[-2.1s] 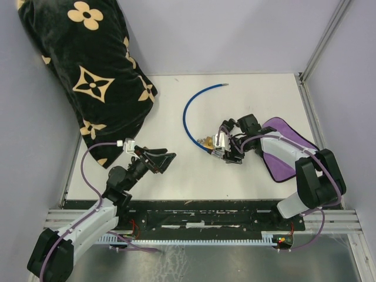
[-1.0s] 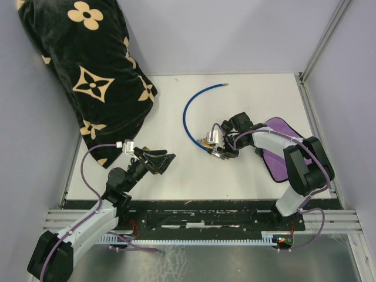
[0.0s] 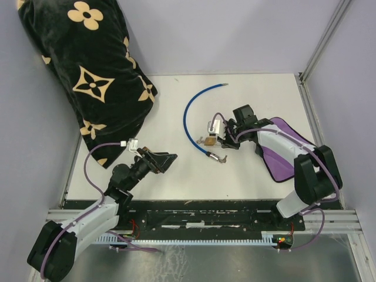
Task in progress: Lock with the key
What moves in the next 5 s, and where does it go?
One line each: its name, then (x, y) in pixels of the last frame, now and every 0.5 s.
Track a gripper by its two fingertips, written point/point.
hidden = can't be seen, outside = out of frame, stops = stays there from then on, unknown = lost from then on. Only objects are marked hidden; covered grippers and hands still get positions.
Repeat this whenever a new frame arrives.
long-shackle brass padlock: (214, 142) (217, 142) (220, 142) (221, 142) (221, 141) (222, 139) (224, 139) (225, 139) (223, 137) (220, 129) (216, 122)
small silver keys: (200, 141) (204, 141) (208, 142) hidden hidden (210, 138) (211, 135) (211, 133) (211, 130) (208, 125) (205, 120)
black padlock with keys: (227, 127) (227, 127) (227, 127) (227, 127) (227, 127) (227, 127) (227, 127) (226, 127) (226, 126) (225, 121) (224, 116)
robot's left gripper: (168, 153)/(176, 154) (180, 149)/(189, 152) (200, 137)/(209, 150) (210, 135)/(215, 146) (217, 135)/(220, 143) (211, 141)/(214, 147) (186, 133)/(195, 139) (174, 143)/(183, 148) (173, 143)/(181, 148) (175, 145)/(182, 150) (177, 146)/(184, 151)
robot's right gripper: (223, 146)/(223, 145) (222, 137)/(222, 137) (220, 136)/(220, 136) (219, 137)/(219, 136) (220, 139)/(220, 139) (227, 138)/(229, 134) (242, 135)/(248, 135) (242, 136)/(245, 137) (239, 136)/(239, 136) (237, 119)/(237, 119) (229, 110)/(229, 110)

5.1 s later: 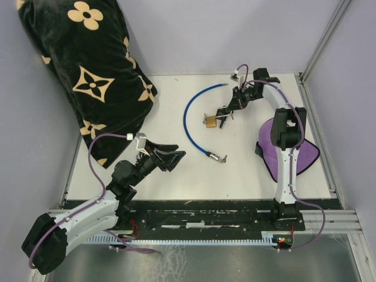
long-shackle brass padlock: (216, 120) (215, 121) (214, 122) (213, 122) (212, 128) (211, 134) (211, 138) (211, 140) (211, 140) (210, 138) (208, 137)
small silver keys: (204, 119) (202, 122) (200, 126) (198, 130) (197, 136) (196, 142) (196, 145) hidden hidden hidden (194, 144)
robot's left gripper: (178, 145)/(185, 151) (181, 145)/(188, 150) (183, 144)/(189, 149) (181, 137)/(192, 150) (191, 152)/(194, 147) (200, 152)/(199, 137) (205, 151)/(204, 136) (206, 147)/(205, 136) (207, 146)/(206, 136) (208, 143)/(206, 131) (201, 148)/(198, 134)
robot's right gripper: (228, 110)/(228, 110) (226, 108)/(226, 108) (225, 92)/(225, 92) (226, 109)/(226, 109) (222, 128)/(222, 128) (220, 130)/(220, 130) (219, 130)/(219, 130) (219, 134)/(219, 134) (219, 135)/(219, 135) (219, 131)/(219, 131) (218, 129)/(218, 129)

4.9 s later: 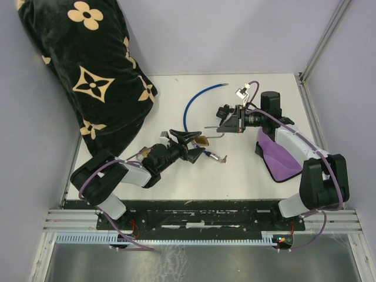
long-shackle brass padlock: (209, 137) (208, 136) (208, 134) (207, 133) (204, 131) (199, 128) (201, 138) (203, 145) (207, 150) (212, 152) (214, 147)
small silver keys: (194, 144) hidden hidden hidden hidden hidden (191, 149) (193, 153) (198, 156) (203, 159) (204, 155)
robot's left gripper: (204, 147)/(201, 132) (184, 129)/(195, 132) (202, 131)/(210, 150) (212, 130)/(215, 140) (211, 133)/(211, 133) (202, 129)/(202, 129) (208, 139)/(208, 139) (209, 145)/(209, 145) (210, 147)/(210, 147) (205, 130)/(209, 149) (185, 130)/(194, 144)
robot's right gripper: (218, 129)/(218, 129) (217, 126)/(217, 126) (216, 125)/(216, 125) (216, 125)/(216, 125) (216, 127)/(216, 127) (227, 122)/(231, 118) (231, 144)/(223, 122) (219, 144)/(212, 132) (212, 141)/(211, 139) (217, 143)/(217, 142) (224, 141)/(224, 141)

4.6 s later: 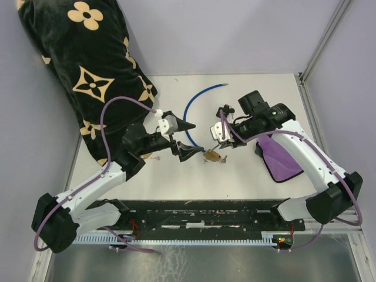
long-shackle brass padlock: (214, 153) (214, 144) (214, 134) (212, 131) (208, 131) (208, 132) (209, 135) (209, 139) (210, 143) (210, 149) (210, 167)
small silver keys: (205, 160) (204, 153) (203, 145) (197, 138) (193, 139) hidden hidden hidden hidden (197, 160) (201, 181)
robot's left gripper: (196, 127)/(203, 147) (183, 133)/(191, 144) (182, 136)/(186, 142) (179, 142)/(184, 148) (192, 132)/(198, 146) (203, 130)/(205, 139) (207, 135)/(207, 137) (209, 142)/(208, 144) (208, 142)/(208, 144) (209, 147)/(209, 149) (210, 166)/(211, 168)
robot's right gripper: (220, 145)/(220, 145) (226, 135)/(226, 135) (224, 127)/(224, 127) (221, 127)/(221, 127) (218, 125)/(218, 125) (218, 127)/(218, 127) (218, 128)/(218, 128) (217, 136)/(217, 136) (215, 137)/(215, 137) (211, 142)/(211, 142) (210, 159)/(210, 159)

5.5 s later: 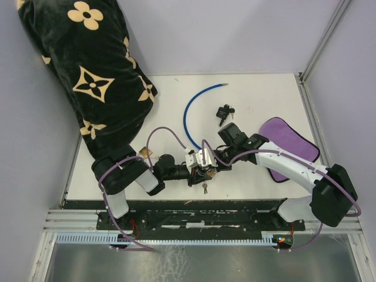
small silver keys: (205, 187) (205, 186) (205, 184) hidden hidden hidden (202, 179) stops
robot's left gripper: (211, 173)/(211, 176) (209, 171)/(210, 174) (209, 172)/(209, 175) (200, 171)/(203, 179) (200, 169)/(204, 178) (199, 163)/(205, 171) (195, 157)/(206, 172) (202, 160)/(207, 171) (207, 170)/(207, 172) stops
robot's right gripper: (211, 171)/(211, 171) (211, 169)/(211, 169) (212, 170)/(212, 170) (214, 171)/(214, 171) (213, 170)/(213, 170) (212, 166)/(212, 166) stops

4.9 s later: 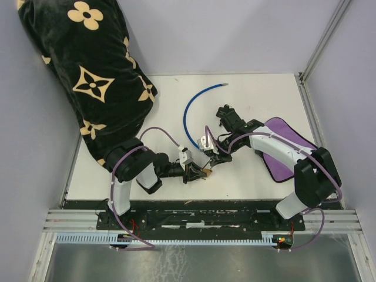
long-shackle brass padlock: (207, 170) (206, 170) (205, 170) (202, 172) (200, 173) (199, 173) (198, 173) (196, 173) (194, 160) (192, 142) (190, 124)
small silver keys: (203, 178) (202, 179) (201, 179) (197, 180) (196, 180) hidden hidden hidden hidden hidden (194, 139)
robot's left gripper: (206, 172)/(206, 174) (204, 172)/(204, 174) (203, 173)/(204, 174) (199, 174)/(199, 176) (198, 175)/(198, 177) (197, 175)/(197, 177) (196, 176)/(196, 178) (195, 177)/(195, 179) (194, 177)/(195, 178) (197, 167)/(198, 169) (194, 131)/(194, 132)
robot's right gripper: (210, 165)/(210, 164) (209, 166)/(209, 166) (208, 167)/(208, 167) (204, 169)/(204, 169) (203, 171)/(203, 171) (202, 172)/(202, 172) (200, 173)/(199, 173) (198, 174)/(198, 174) (197, 172)/(197, 171) (213, 153)/(212, 136) (213, 145)/(215, 135)

